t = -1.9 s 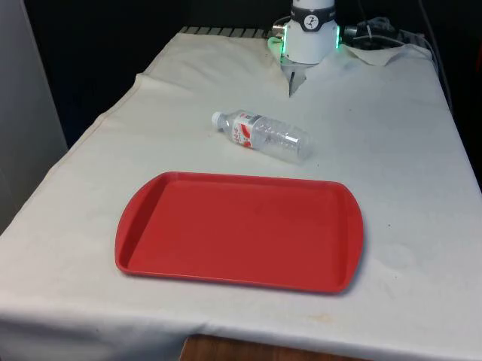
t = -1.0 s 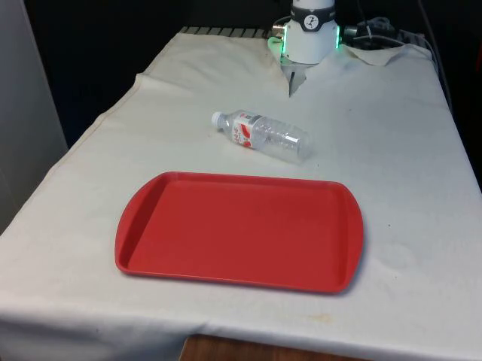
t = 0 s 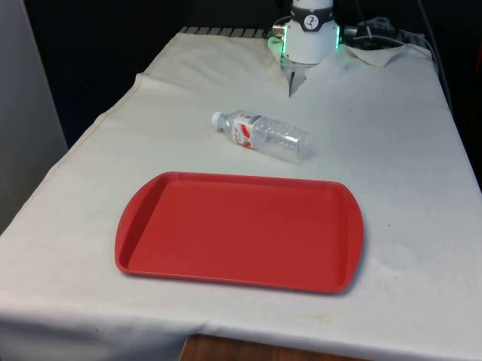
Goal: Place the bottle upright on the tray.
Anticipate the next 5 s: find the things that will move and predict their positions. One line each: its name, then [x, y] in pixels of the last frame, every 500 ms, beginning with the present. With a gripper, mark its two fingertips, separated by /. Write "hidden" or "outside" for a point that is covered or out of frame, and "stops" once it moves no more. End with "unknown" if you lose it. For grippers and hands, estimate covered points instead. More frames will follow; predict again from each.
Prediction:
black robot gripper: outside outside [335, 16]/[290, 7] [334, 19]/[290, 10] [334, 23]/[289, 13] [331, 26]/[288, 15] [321, 36]/[281, 23] [312, 48]/[276, 33] [306, 59]/[274, 42] [300, 69]/[272, 50] [299, 72]/[273, 52]

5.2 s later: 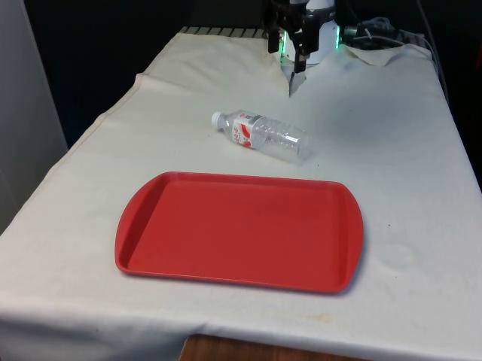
black robot gripper: [299, 72]/[273, 52] [299, 79]/[275, 60] [298, 85]/[277, 66] [295, 91]/[278, 70] [294, 97]/[281, 76] [298, 101]/[287, 80] [302, 102]/[293, 83] [306, 104]/[298, 84] [308, 106]/[302, 87] [303, 109]/[300, 90] [292, 111]/[293, 92]

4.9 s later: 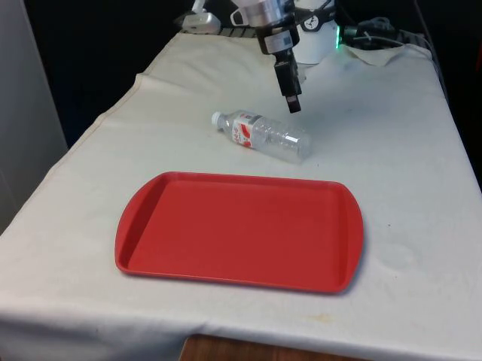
black robot gripper: [295, 111]/[295, 92] [279, 111]/[283, 93] [263, 112]/[271, 95] [262, 117]/[274, 98] [260, 120]/[275, 101] [246, 120]/[264, 101] [233, 121]/[253, 102] [224, 123]/[246, 104] [222, 123]/[246, 105] [223, 124]/[247, 108] [223, 127]/[248, 113]

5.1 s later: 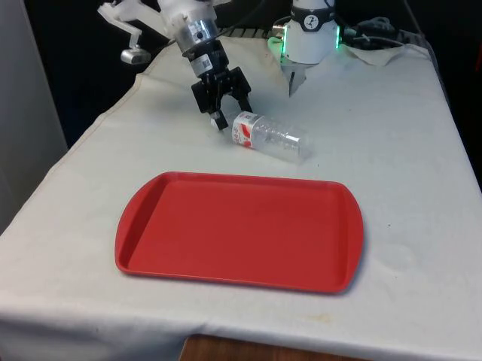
black robot gripper: [223, 128]/[249, 114] [224, 126]/[249, 113] [226, 129]/[252, 114] [229, 131]/[254, 115] [230, 133]/[256, 117] [230, 135]/[255, 117] stops

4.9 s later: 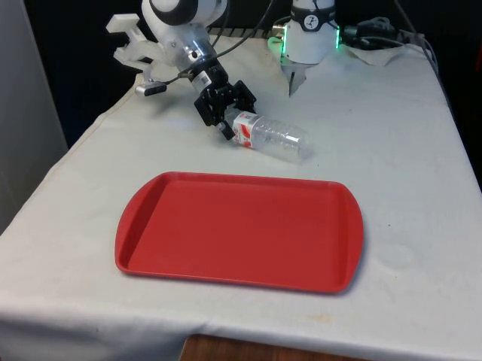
clear plastic bottle: [264, 136] [267, 135] [266, 130] [264, 122] [263, 110] [263, 95] [262, 83] [261, 71] [259, 63] [258, 56] [256, 44]
black robot gripper: [230, 138]/[253, 119] [238, 138]/[252, 122] [243, 132]/[251, 120] [242, 125]/[249, 113] [240, 113]/[248, 101] [238, 99]/[246, 87] [236, 87]/[244, 75] [233, 75]/[241, 63] [231, 67]/[238, 56] [229, 60]/[236, 48] [227, 49]/[234, 37]

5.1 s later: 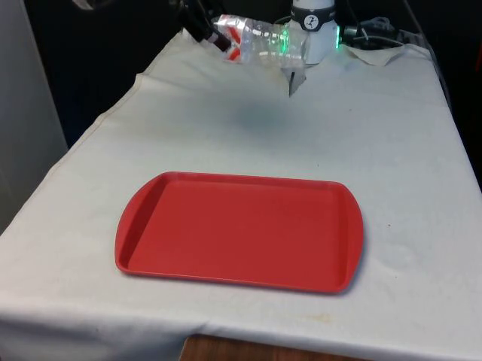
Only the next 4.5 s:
clear plastic bottle: [256, 41] [255, 23] [257, 17] [258, 18] [254, 12] [252, 10] [252, 14] [248, 19] [243, 26] [238, 32]
black robot gripper: [227, 46]/[233, 34] [230, 26]/[236, 15] [233, 20]/[239, 10] [234, 21]/[240, 11] [231, 13]/[236, 4] [228, 10]/[234, 1] [228, 12]/[234, 2] [225, 16]/[231, 6] [221, 22]/[227, 11] [216, 27]/[224, 15]

